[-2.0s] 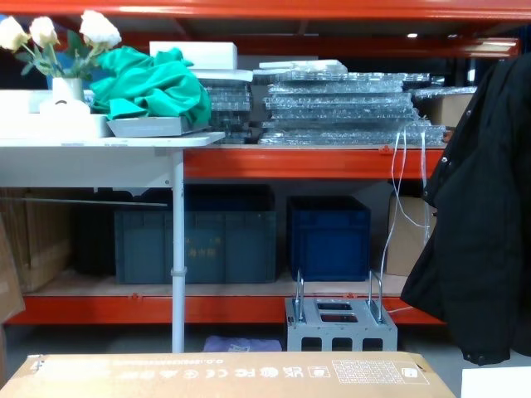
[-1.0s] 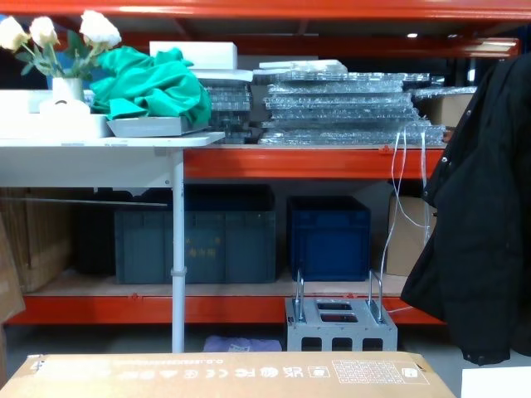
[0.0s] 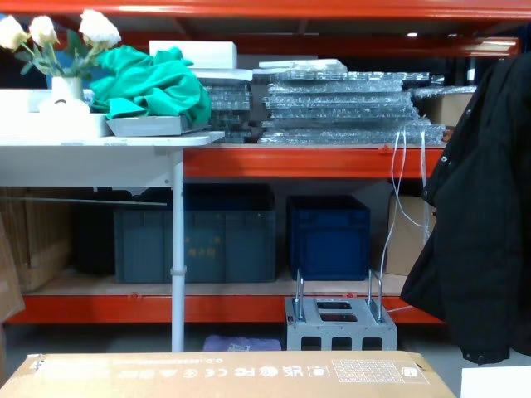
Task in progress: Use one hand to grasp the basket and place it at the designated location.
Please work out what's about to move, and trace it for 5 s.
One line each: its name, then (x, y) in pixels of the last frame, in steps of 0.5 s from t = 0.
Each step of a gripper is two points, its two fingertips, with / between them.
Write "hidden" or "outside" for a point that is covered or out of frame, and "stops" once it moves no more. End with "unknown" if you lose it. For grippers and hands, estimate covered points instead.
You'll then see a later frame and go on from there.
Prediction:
clear plastic basket with brown handle: hidden hidden hidden hidden hidden hidden hidden hidden hidden (523, 259) (511, 256)

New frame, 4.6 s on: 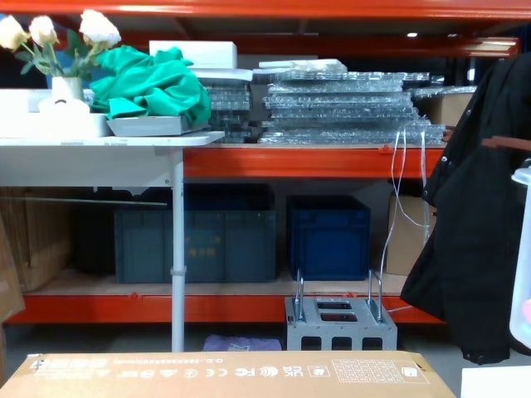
clear plastic basket with brown handle: (523, 259) (507, 255) (491, 255) (468, 267) (446, 278) (418, 300) (384, 330) (367, 348) (358, 364) (366, 379) (369, 388)
black robot gripper: outside outside outside outside outside (509, 269)/(516, 273) (476, 339)/(484, 345) outside outside outside outside

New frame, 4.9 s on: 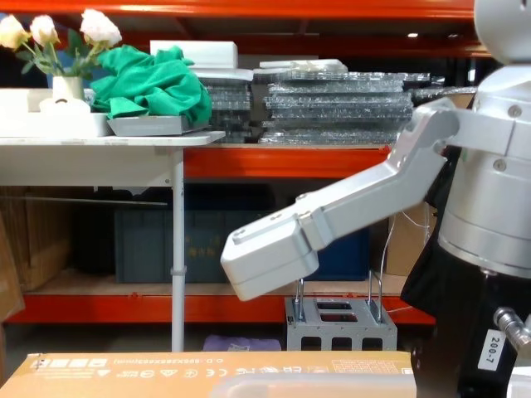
black robot gripper: outside outside outside (421, 386)/(473, 396) (425, 349)/(469, 396) (436, 287)/(476, 352) (437, 275)/(478, 342) (431, 296)/(473, 372) (426, 336)/(458, 396) (418, 378)/(466, 396) (417, 396)/(469, 396)

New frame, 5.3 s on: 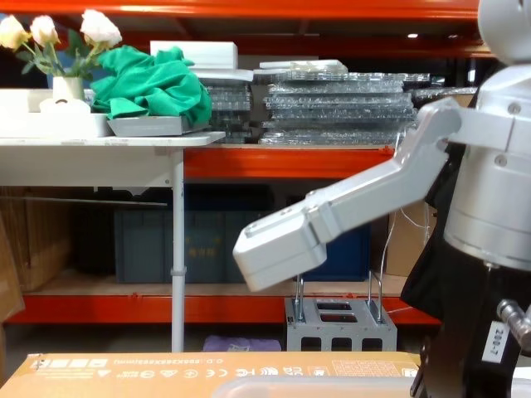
clear plastic basket with brown handle: (369, 389) (371, 390) (371, 389) (372, 385) (365, 368) (377, 346) (391, 322) (418, 299) (444, 282) (463, 269) hidden
black robot gripper: outside outside outside outside outside outside (470, 324)/(478, 331) (501, 264)/(508, 269) (523, 240)/(529, 245) outside outside

